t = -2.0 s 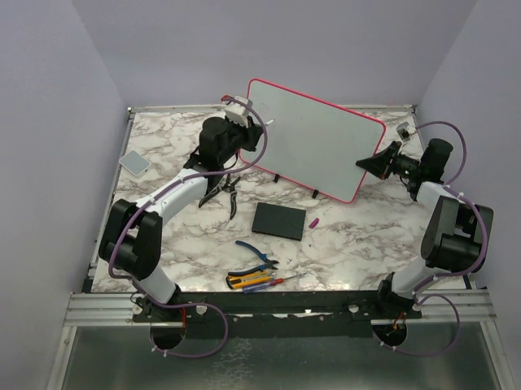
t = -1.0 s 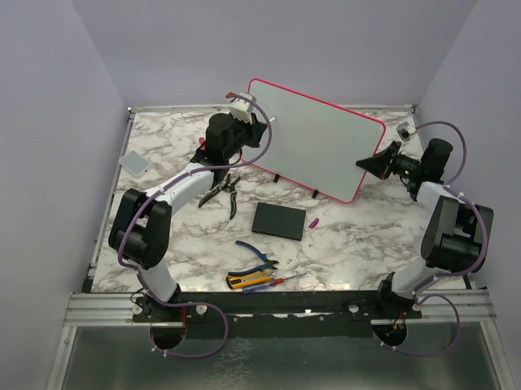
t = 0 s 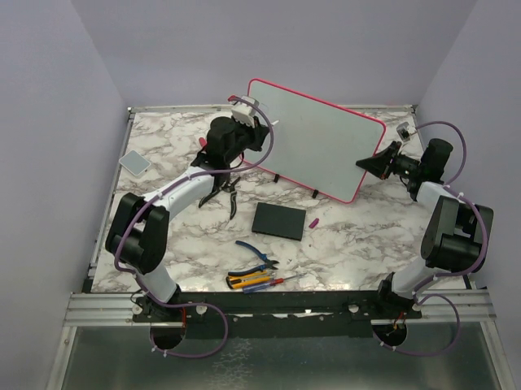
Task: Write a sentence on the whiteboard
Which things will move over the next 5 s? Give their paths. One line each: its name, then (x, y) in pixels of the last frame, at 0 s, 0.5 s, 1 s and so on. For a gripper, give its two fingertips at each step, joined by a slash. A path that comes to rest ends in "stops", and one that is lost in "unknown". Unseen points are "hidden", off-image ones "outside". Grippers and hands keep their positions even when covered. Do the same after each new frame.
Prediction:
white marker pen: (269, 126) (275, 128) (277, 128) (275, 128) (275, 130) (277, 133) (277, 142) (269, 138) (266, 133) (284, 141) (288, 137)
robot's left gripper: (267, 127)/(269, 127) (274, 129)/(275, 130) (274, 128)/(275, 129) (271, 128)/(272, 128) (270, 131)/(272, 132) (274, 133)/(276, 134) (273, 142)/(274, 142) (265, 138)/(266, 138) (264, 134)/(266, 135) (282, 141)/(283, 141) (283, 137)/(284, 137)

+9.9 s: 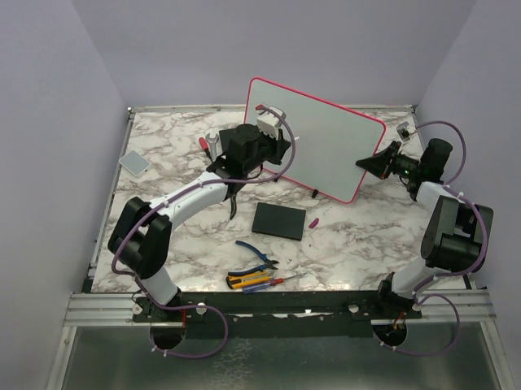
white marker pen: (291, 141) (298, 143) (298, 146) (299, 147) (298, 146) (307, 142) (315, 141) stops
robot's left gripper: (288, 141)/(289, 142) (295, 143)/(296, 143) (296, 145)/(297, 146) (294, 147)/(296, 148) (293, 145)/(294, 146) (305, 138)/(306, 139) (310, 140)/(312, 141) (310, 139)/(311, 140) (308, 139)/(309, 140) stops

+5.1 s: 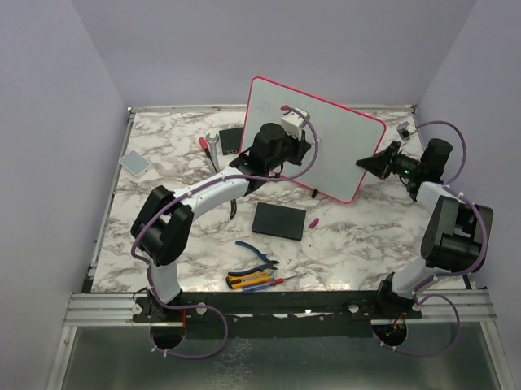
white marker pen: (312, 143) (315, 146) (309, 146) (308, 145) (301, 142) (304, 128) (310, 126) (313, 127) (314, 129) (313, 133) (313, 134)
robot's left gripper: (308, 143)/(309, 144) (311, 146)/(312, 147) (301, 144)/(303, 145) (302, 144)/(303, 145) (299, 143)/(300, 144) (300, 127)/(301, 128) (310, 126)/(312, 127) (311, 126)/(312, 126) (312, 127)/(313, 128) (310, 133)/(311, 134) (309, 134)/(311, 135)

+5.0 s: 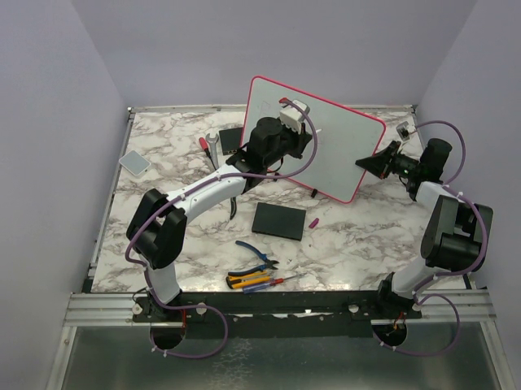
white marker pen: (313, 134) (317, 131) (323, 136) (322, 144) (319, 152) (321, 145) (323, 145) (326, 149) stops
robot's left gripper: (309, 134)/(311, 135) (313, 131)/(315, 132) (318, 133)/(320, 134) (317, 142)/(318, 143) (313, 153)/(315, 154) (316, 147)/(317, 148) (318, 143)/(319, 144) (322, 148)/(324, 149) (321, 152)/(322, 153) (322, 153)/(323, 154) (328, 147)/(329, 148)

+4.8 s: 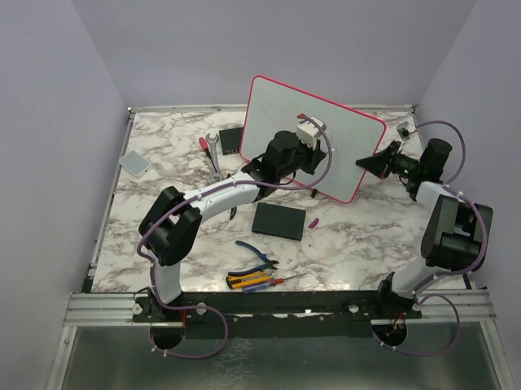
white marker pen: (326, 153) (331, 150) (333, 151) (333, 156) (330, 154) (333, 147) (336, 146) (337, 146) (335, 151) stops
robot's left gripper: (323, 152)/(325, 153) (331, 145)/(332, 146) (330, 149)/(331, 150) (327, 158)/(328, 159) (326, 154)/(327, 155) (331, 143)/(332, 144) (332, 143)/(334, 144) (334, 144)/(335, 145) (330, 152)/(331, 153) (331, 154)/(332, 155) (336, 150)/(337, 151)

